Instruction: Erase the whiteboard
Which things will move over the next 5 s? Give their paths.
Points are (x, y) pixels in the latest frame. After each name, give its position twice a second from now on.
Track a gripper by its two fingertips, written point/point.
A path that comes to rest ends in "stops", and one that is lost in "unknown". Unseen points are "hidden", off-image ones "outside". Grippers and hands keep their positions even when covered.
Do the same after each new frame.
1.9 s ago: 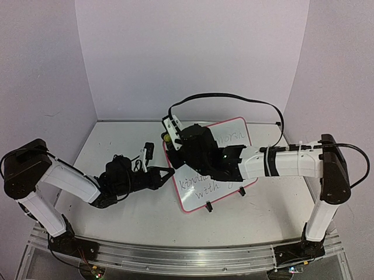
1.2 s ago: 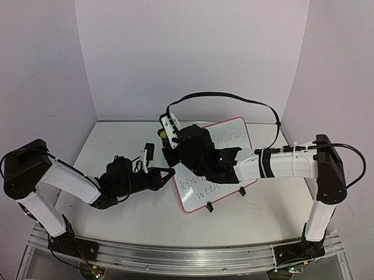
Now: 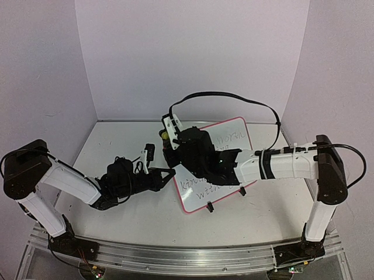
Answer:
yellow and black eraser: (166, 139) (172, 157) (171, 139) (174, 145) (169, 145) (175, 150) (173, 151) (174, 147) (176, 143) (178, 138) (179, 150)
right gripper: (164, 142)/(170, 139) (169, 159)/(176, 157) (168, 142)/(175, 139) (171, 147)/(178, 145) (167, 148)/(173, 145) (173, 152)/(180, 150) (170, 153)/(177, 151) (172, 149)/(178, 147) (174, 145)/(180, 143) (176, 141)/(182, 138) (177, 153)/(183, 150)

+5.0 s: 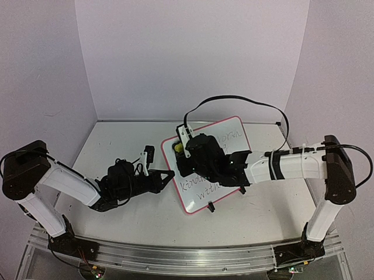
yellow and black eraser: (179, 151) (175, 141) (181, 145) (182, 142) (181, 137) (181, 133) (188, 140) (184, 134) (194, 141) (192, 134) (190, 132)
right gripper: (177, 153)/(183, 151) (172, 143)/(179, 141) (179, 148)/(185, 145) (179, 145)/(186, 142) (179, 139)/(185, 137) (178, 135)/(185, 133) (185, 143)/(192, 140) (182, 136)/(188, 134) (192, 144)/(198, 141) (190, 137)/(196, 134) (187, 134)/(194, 132)

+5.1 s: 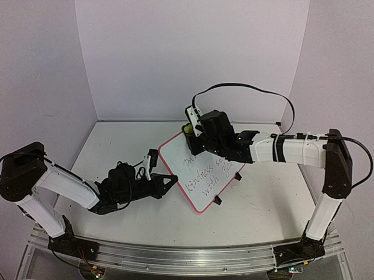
yellow and black eraser: (189, 132) (184, 141) (191, 139) (173, 153) (167, 160) (177, 150) (176, 151) (167, 160) (181, 148) (193, 141) (201, 139)
left gripper: (178, 178)/(175, 176) (178, 180)/(176, 177) (179, 180)/(176, 177) (178, 180)/(176, 178) (178, 180)/(176, 178) (178, 179)/(175, 177) (178, 180)/(176, 177) (178, 180)/(176, 177) (178, 179)/(175, 176) (180, 181)/(177, 179) (183, 187)/(178, 184)
right gripper: (187, 135)/(193, 132) (183, 144)/(188, 140) (189, 142)/(195, 138) (172, 156)/(177, 152) (166, 163)/(171, 159) (175, 154)/(180, 149) (174, 154)/(179, 149) (165, 163)/(171, 158) (179, 151)/(184, 147) (191, 143)/(197, 139) (199, 142)/(204, 138)

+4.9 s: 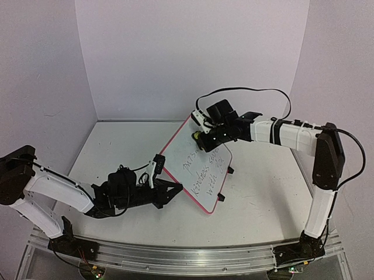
pink-framed whiteboard: (199, 159) (199, 161) (199, 161) (213, 162) (215, 162) (213, 166) (212, 166) (212, 162) (219, 164) (230, 169) (231, 171)
yellow and black eraser: (199, 139) (206, 139) (203, 141) (209, 136) (214, 135) (216, 138) (223, 135) (233, 129) (237, 128) (237, 131) (221, 147)
left gripper: (183, 187)/(180, 184) (181, 185)/(172, 181) (182, 176)/(174, 182) (186, 177)/(176, 181) (191, 173)/(183, 176) (191, 184)/(183, 186) (192, 185)/(185, 187) (195, 180)/(188, 183) (199, 178)/(192, 180) (205, 179)/(198, 180) (204, 178)/(196, 178)
right gripper: (198, 142)/(203, 138) (204, 141)/(209, 137) (202, 143)/(207, 139) (207, 139)/(213, 135) (212, 137)/(218, 133) (215, 140)/(221, 136) (221, 138)/(228, 134) (231, 132)/(237, 129) (235, 131)/(242, 128) (235, 133)/(242, 130) (219, 150)/(225, 147)

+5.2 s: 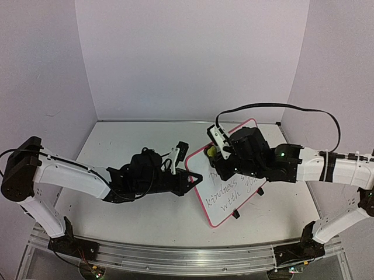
yellow and black eraser: (212, 155) (212, 155) (209, 158) (207, 161) (214, 156) (228, 149) (233, 149) (236, 150) (237, 151) stops
right gripper: (210, 158)/(217, 155) (210, 158)/(217, 155) (208, 161)/(214, 157) (205, 164)/(211, 160) (212, 159)/(219, 155) (227, 152)/(233, 148) (231, 152)/(237, 148) (232, 153)/(239, 149) (233, 153)/(239, 149) (236, 154)/(242, 150) (238, 155)/(243, 150)

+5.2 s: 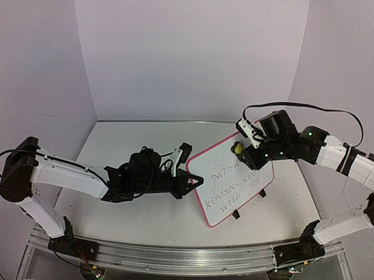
yellow and black eraser: (239, 152) (239, 150) (237, 150) (209, 161) (206, 160) (205, 158) (208, 156) (219, 152) (230, 151) (239, 168) (247, 183)
right gripper: (238, 155)/(244, 150) (238, 153)/(244, 149) (237, 153)/(243, 149) (208, 164)/(214, 160) (205, 163)/(211, 159) (203, 162)/(209, 157) (206, 159)/(212, 155) (217, 155)/(223, 152) (227, 153)/(233, 149) (225, 156)/(232, 152) (224, 159)/(232, 155)

